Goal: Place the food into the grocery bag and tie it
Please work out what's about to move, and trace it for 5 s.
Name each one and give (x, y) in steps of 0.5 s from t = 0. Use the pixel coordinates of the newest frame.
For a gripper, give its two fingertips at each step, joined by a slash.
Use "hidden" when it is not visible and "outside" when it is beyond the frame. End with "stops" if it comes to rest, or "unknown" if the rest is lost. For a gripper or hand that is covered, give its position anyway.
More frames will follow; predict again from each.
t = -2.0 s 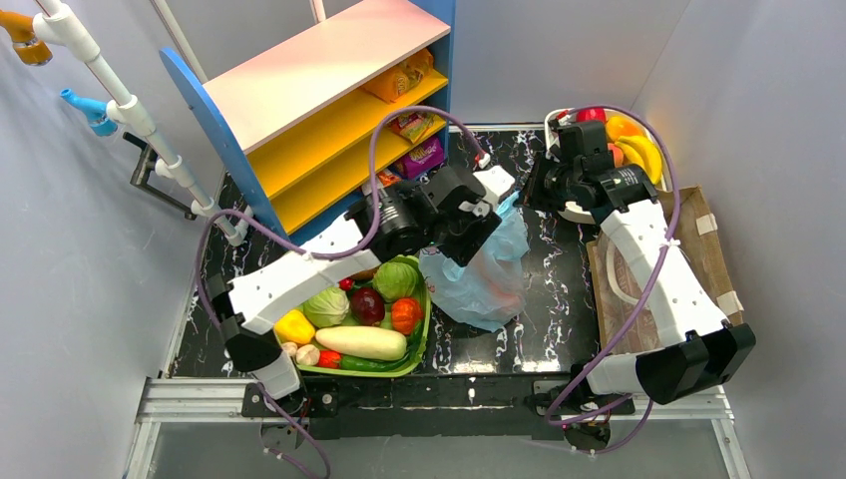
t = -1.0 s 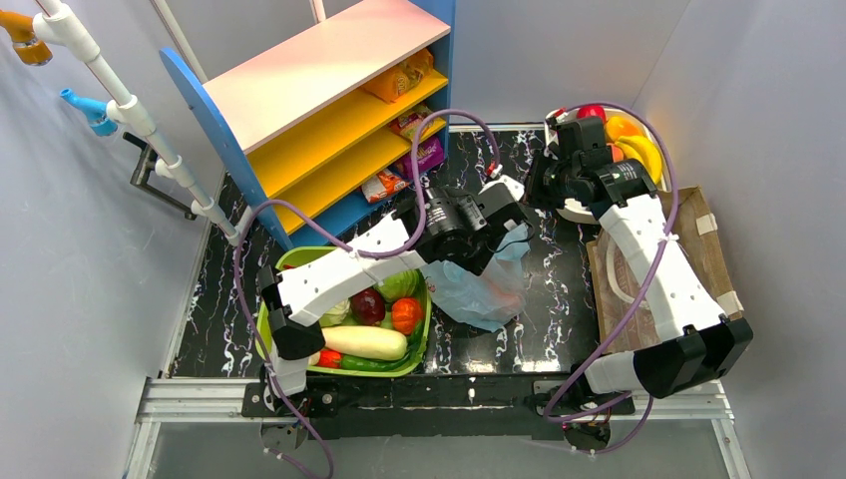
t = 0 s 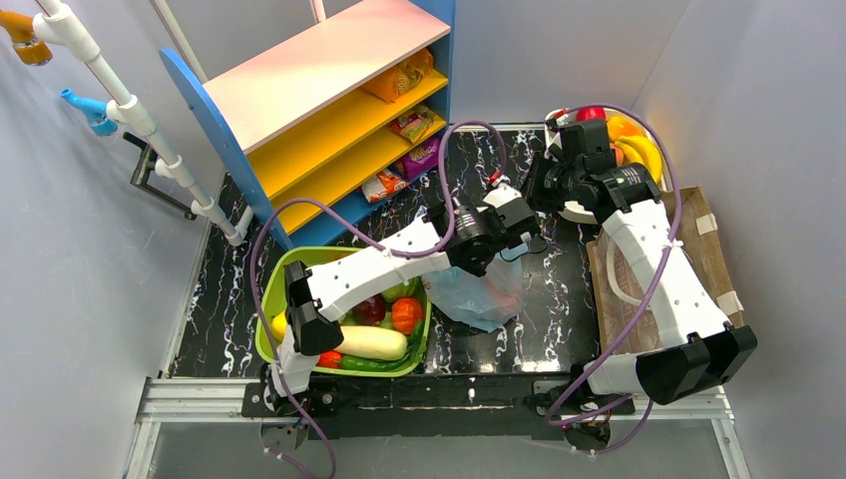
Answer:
robot's left gripper: (456, 253)/(467, 260) (460, 246)/(461, 247) (440, 262)/(441, 263) (421, 261)/(423, 261) (416, 243)/(418, 243) (421, 239)/(444, 247) (441, 258)/(461, 271) (447, 254)/(463, 269) (448, 254)/(460, 268) (446, 249)/(456, 260) (448, 253)/(456, 263)
robot's right gripper: (512, 202)/(512, 202) (511, 206)/(511, 206) (511, 189)/(511, 189) (523, 199)/(523, 199) (521, 227)/(521, 227) (525, 212)/(525, 212) stops

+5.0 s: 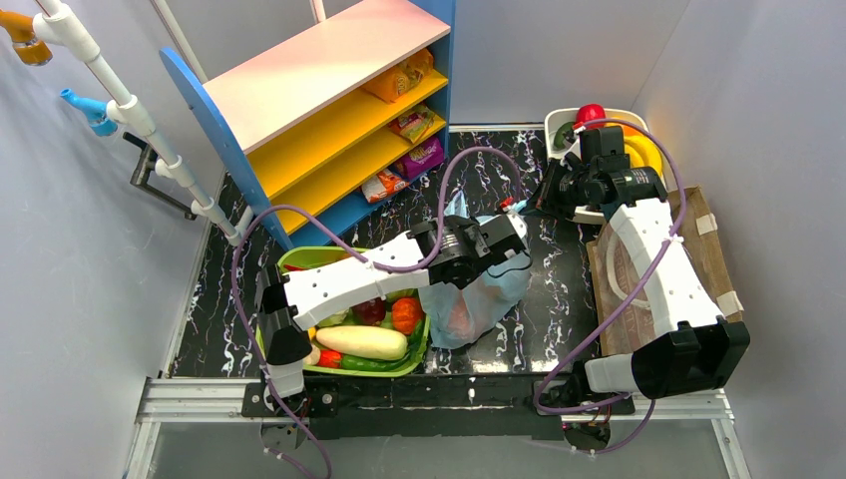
blue plastic grocery bag: (473, 273) (478, 272) (484, 271) (481, 266) (480, 263) (485, 239) (486, 192) (482, 232) (482, 240) stops
robot's left gripper: (446, 254)/(457, 267) (452, 261)/(453, 262) (458, 275)/(459, 276) (444, 256)/(444, 257) (429, 258)/(430, 259) (428, 221)/(429, 222) (432, 181)/(433, 182) (421, 240)/(422, 241) (420, 248)/(422, 249) (420, 253)/(421, 254) (404, 254)/(413, 260)
robot's right gripper: (522, 210)/(522, 210) (522, 210)/(522, 210) (531, 200)/(531, 200) (537, 200)/(537, 200) (539, 205)/(539, 205) (549, 174)/(549, 174) (562, 144)/(562, 144) (535, 204)/(535, 204) (530, 223)/(530, 223) (529, 227)/(529, 227) (528, 201)/(538, 208)

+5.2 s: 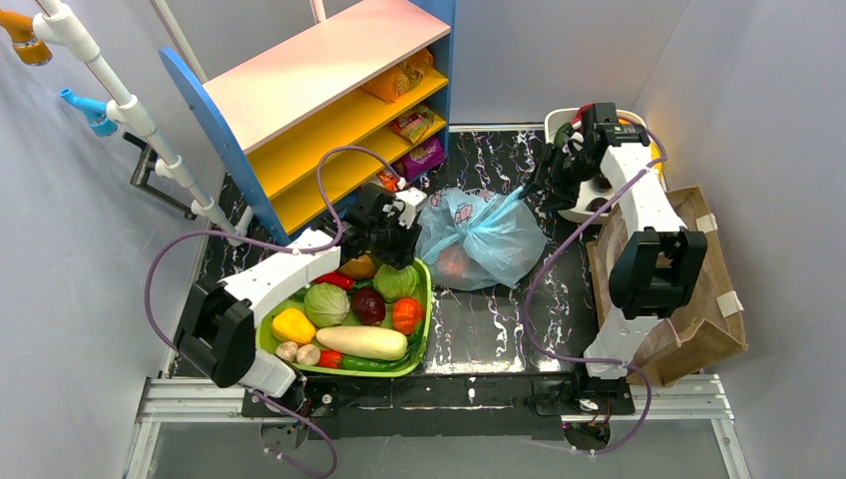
brown paper bag: (665, 284) (665, 284) (665, 284) (665, 284) (665, 284) (654, 283) (622, 277) (577, 269) (567, 265) stops
robot's left gripper: (400, 253)/(412, 260) (365, 217)/(402, 235) (354, 221)/(393, 237) (371, 218)/(408, 235) (375, 216)/(411, 232) (379, 220)/(415, 235) (381, 211)/(417, 227) (363, 205)/(403, 220) (352, 181)/(396, 188) (377, 129)/(420, 131) (383, 110)/(425, 112)
robot's right gripper: (521, 196)/(539, 208) (522, 164)/(547, 180) (538, 164)/(568, 178) (608, 190)/(654, 205) (628, 239)/(667, 255) (620, 252)/(620, 252) (579, 222)/(579, 222) (548, 204)/(570, 219) (575, 197)/(605, 212) (575, 221)/(606, 237) (570, 230)/(600, 246)

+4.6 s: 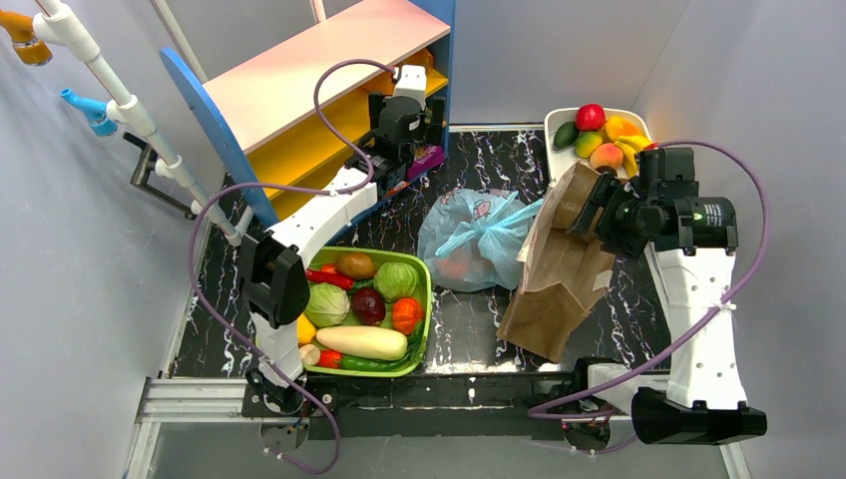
yellow-orange snack bag: (398, 74) (398, 74) (398, 74) (398, 74) (398, 72) (402, 76) (409, 85) (429, 103) (482, 120) (547, 161) (567, 198)
robot's left gripper: (387, 115)/(429, 118) (379, 100)/(420, 100) (374, 92)/(415, 92) (382, 85)/(410, 85) (396, 76)/(397, 76) (395, 93)/(397, 93) (393, 110)/(395, 110) (415, 118)/(417, 119) (476, 121)/(478, 122) (536, 170)/(537, 172) (550, 201)/(551, 203)
robot's right gripper: (570, 229)/(601, 245) (569, 230)/(600, 246) (567, 237)/(598, 252) (563, 244)/(592, 259) (562, 243)/(590, 258) (568, 227)/(597, 242) (573, 227)/(603, 241) (601, 242)/(634, 258) (610, 254)/(642, 269) (602, 267)/(609, 271) (604, 273)/(604, 273)

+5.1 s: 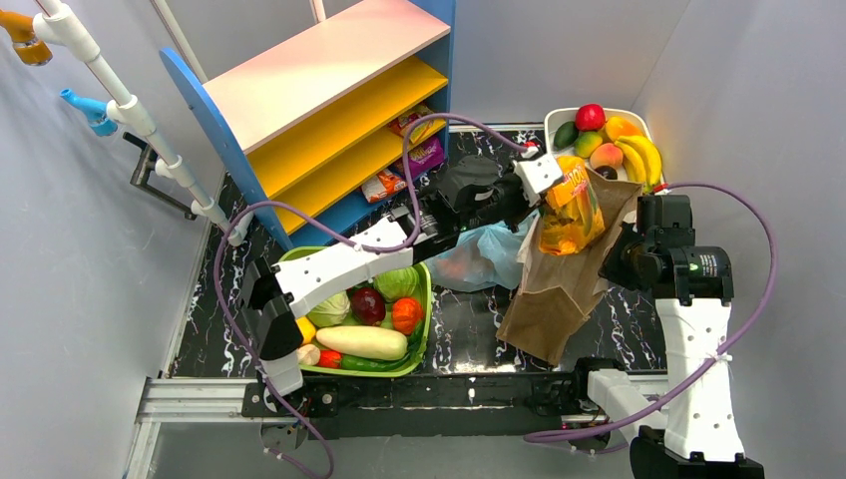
yellow-orange snack bag: (570, 206) (560, 257) (557, 272) stops
robot's left gripper: (549, 197)/(550, 199) (548, 251)/(549, 254) (538, 249)/(542, 280) (519, 189)/(540, 238) (387, 155)/(428, 161) (365, 194)/(399, 179) (359, 217)/(385, 193) (366, 217)/(387, 191) (368, 213)/(390, 187) (369, 204)/(390, 180) (373, 203)/(390, 184)

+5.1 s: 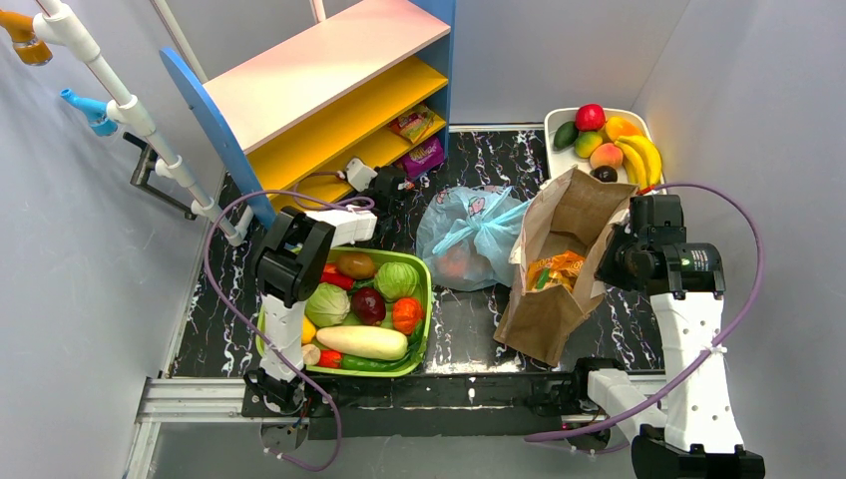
orange and white snack bag: (389, 184) (391, 188) (389, 199) (395, 211) (413, 174) (455, 146) (525, 176) (571, 194) (574, 205) (554, 234) (547, 245)
robot's left gripper: (385, 194)/(393, 185) (384, 199)/(389, 192) (381, 207)/(386, 203) (386, 222)/(390, 219) (399, 214)/(402, 212) (462, 131)/(465, 132) (532, 187)/(534, 188) (567, 201)/(570, 203) (560, 207)/(574, 214) (540, 191)/(574, 211) (473, 172)/(511, 200)

